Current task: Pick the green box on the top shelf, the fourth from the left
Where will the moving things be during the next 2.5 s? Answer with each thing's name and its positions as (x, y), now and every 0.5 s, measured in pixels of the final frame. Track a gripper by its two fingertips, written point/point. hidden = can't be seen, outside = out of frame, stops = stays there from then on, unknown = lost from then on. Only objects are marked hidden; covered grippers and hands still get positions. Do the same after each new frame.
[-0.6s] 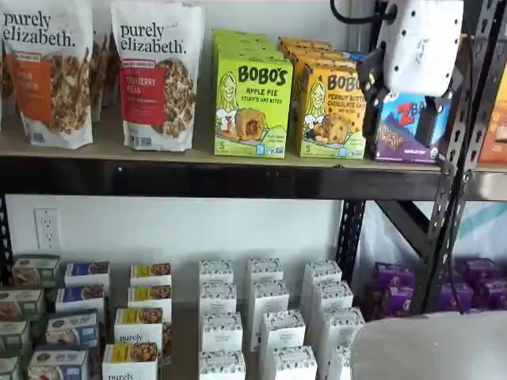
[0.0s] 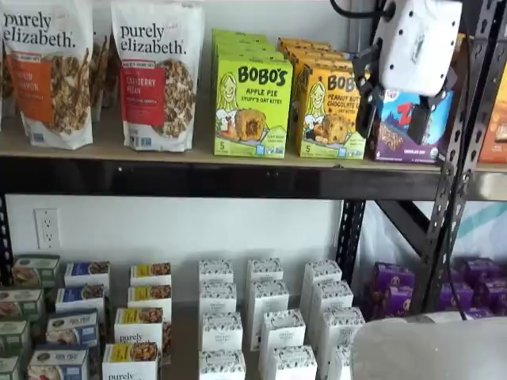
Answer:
robot gripper: (364, 138)/(419, 144) (352, 133)/(406, 137) (334, 120)/(385, 124) (316, 107)/(367, 113) (299, 95)/(348, 102) (289, 88)/(337, 95)

